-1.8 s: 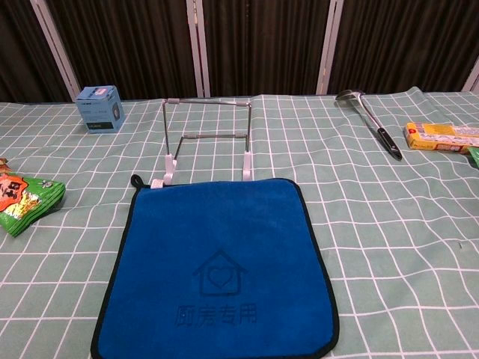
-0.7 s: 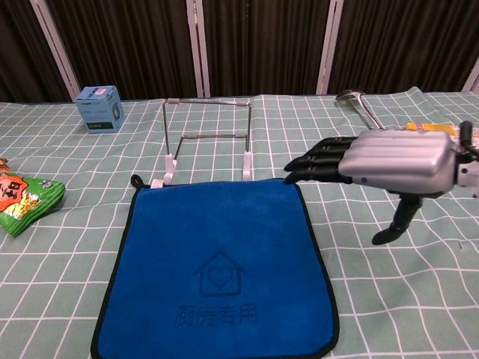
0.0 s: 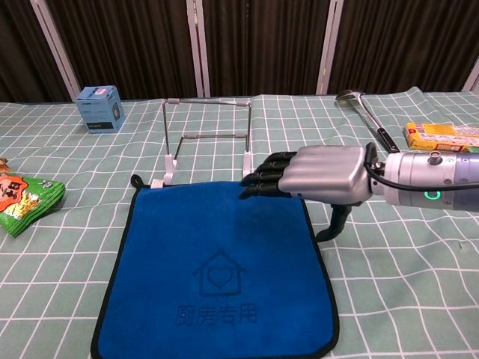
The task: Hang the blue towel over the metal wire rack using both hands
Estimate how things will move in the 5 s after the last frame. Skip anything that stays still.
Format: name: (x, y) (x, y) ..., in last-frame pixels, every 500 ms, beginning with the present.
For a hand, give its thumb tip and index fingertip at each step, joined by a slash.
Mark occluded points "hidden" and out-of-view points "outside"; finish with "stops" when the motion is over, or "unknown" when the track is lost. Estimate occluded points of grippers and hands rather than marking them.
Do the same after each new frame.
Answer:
left robot hand: outside outside outside outside outside outside outside (75, 224)/(96, 199) (117, 250)/(142, 226) (117, 257)/(142, 234) (118, 261)/(142, 239)
right robot hand: (317, 239)/(239, 197) (322, 242)/(243, 205) (326, 246)/(248, 209) (314, 249)/(237, 209) (294, 237)/(226, 206) (288, 232)/(254, 220) (283, 228)/(269, 226) (282, 224)/(268, 221) stops

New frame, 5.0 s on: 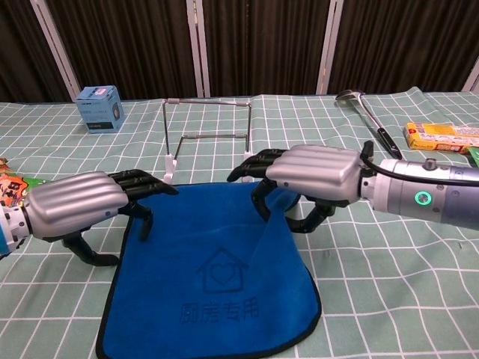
blue towel: (209, 270) (210, 271) (211, 271) (212, 271) (212, 261) (210, 233) (209, 148) (213, 93) (214, 71) (211, 63) (219, 77)
left robot hand: (118, 261)/(142, 239) (133, 261)/(155, 246) (137, 255)/(154, 246) (139, 249)/(152, 244) (135, 229)/(148, 225) (126, 191)/(141, 183) (117, 109)/(134, 97) (119, 56)/(133, 41) (128, 29)/(139, 10) (132, 19)/(145, 2) (140, 40)/(155, 22)
right robot hand: (282, 223)/(268, 220) (279, 224)/(264, 221) (280, 225)/(265, 222) (281, 224)/(266, 221) (284, 210)/(267, 206) (284, 180)/(266, 171) (288, 88)/(266, 73) (303, 47)/(284, 31) (303, 39)/(286, 21) (293, 29)/(277, 10) (293, 38)/(276, 19)

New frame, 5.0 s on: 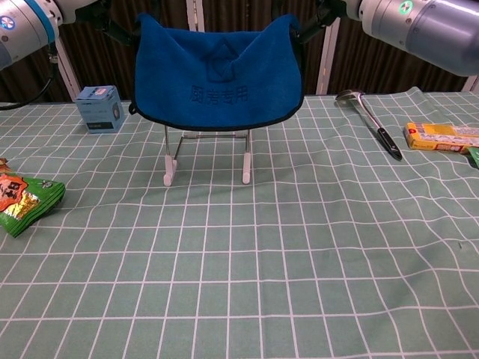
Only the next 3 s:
blue towel: (219, 77) (219, 94) (220, 109) (221, 118) (215, 126) (200, 140) (198, 141)
left robot hand: (140, 40)/(155, 22) (138, 65)/(152, 49) (137, 87)/(149, 73) (139, 97)/(150, 83) (135, 103)/(151, 79) (123, 110)/(150, 46) (109, 114)/(131, 43)
right robot hand: (293, 38)/(276, 19) (297, 59)/(282, 40) (301, 78)/(286, 59) (303, 88)/(287, 69) (299, 96)/(283, 74) (298, 110)/(278, 70) (307, 109)/(288, 68)

